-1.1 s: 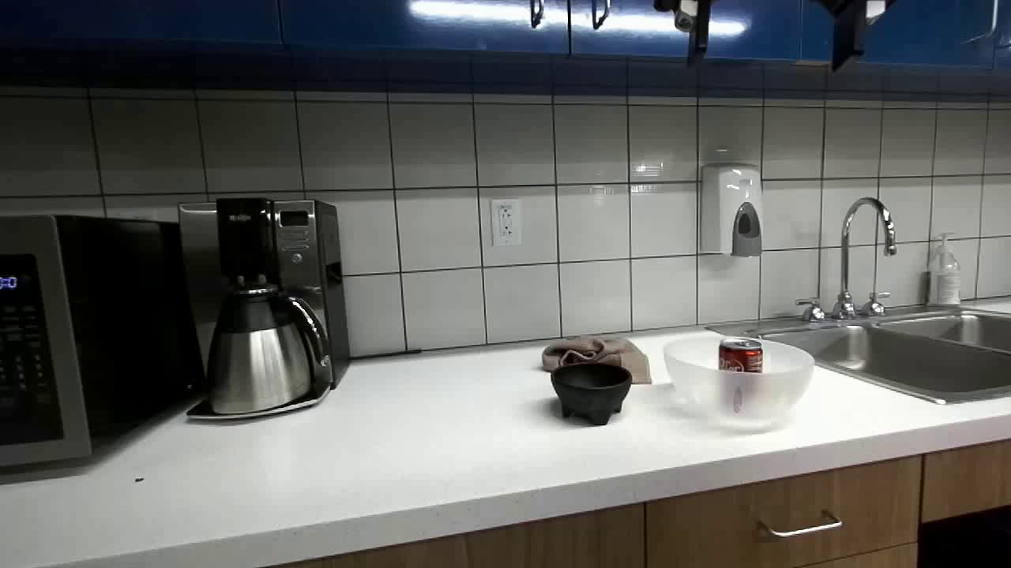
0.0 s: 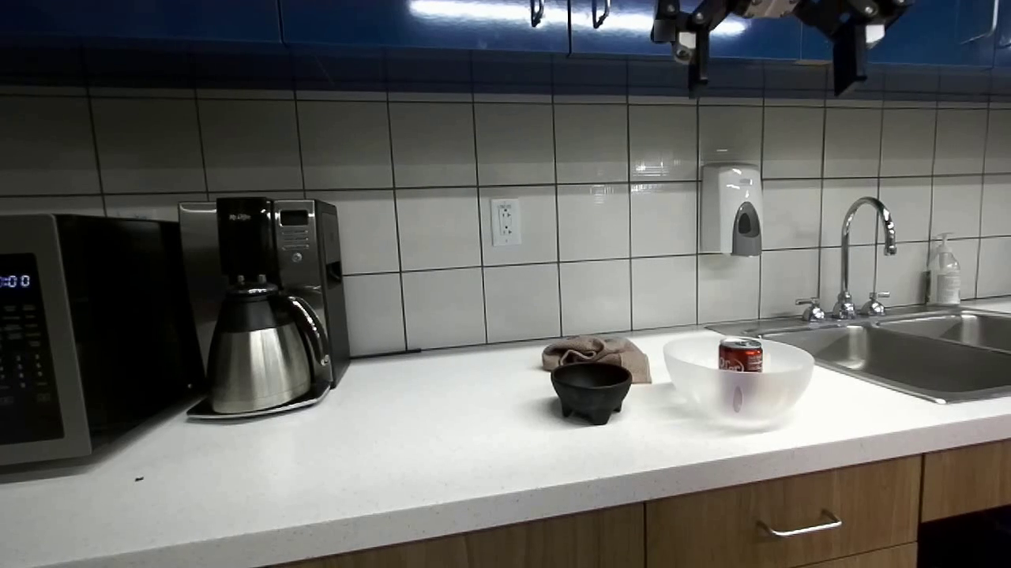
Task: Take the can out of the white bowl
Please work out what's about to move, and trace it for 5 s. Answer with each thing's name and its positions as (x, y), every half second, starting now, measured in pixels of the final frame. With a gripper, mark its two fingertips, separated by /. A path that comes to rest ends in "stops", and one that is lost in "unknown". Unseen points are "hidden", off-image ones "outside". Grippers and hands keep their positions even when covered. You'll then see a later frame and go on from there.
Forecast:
red soda can: (739, 377) (739, 377) (739, 377) (739, 377) (739, 377) (739, 377) (739, 377) (739, 377) (738, 376) (731, 364) (720, 316)
gripper: (841, 95)/(706, 95) (851, 161)/(725, 169) (840, 234)/(733, 245) (838, 291)/(745, 301) (825, 324)/(743, 328) (803, 333)/(730, 335) (779, 344)/(712, 345) (767, 350)/(703, 351) (771, 361)/(707, 361) (751, 357)/(708, 357) (740, 303)/(697, 303)

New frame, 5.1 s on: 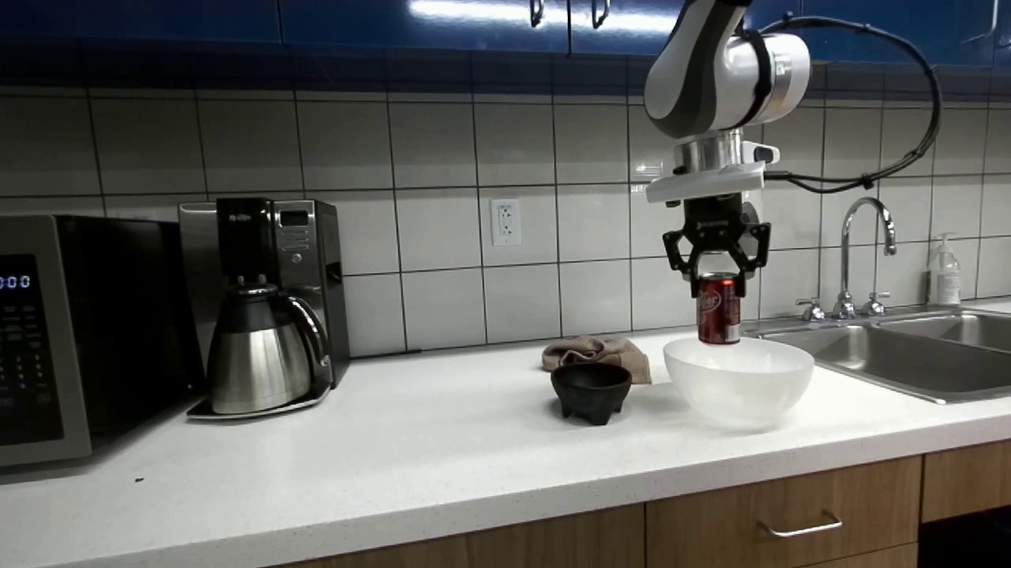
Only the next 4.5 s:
red soda can: (719, 309) (756, 290) (807, 291) (846, 315) (862, 348) (855, 356) (850, 362) stops
gripper: (741, 296)/(699, 296) (777, 274)/(733, 276) (830, 274)/(785, 277) (873, 301)/(825, 304) (885, 337)/(837, 337) (874, 344)/(827, 342) (875, 351)/(828, 348) (887, 348)/(819, 344) (884, 320)/(812, 319) (905, 293)/(819, 298)

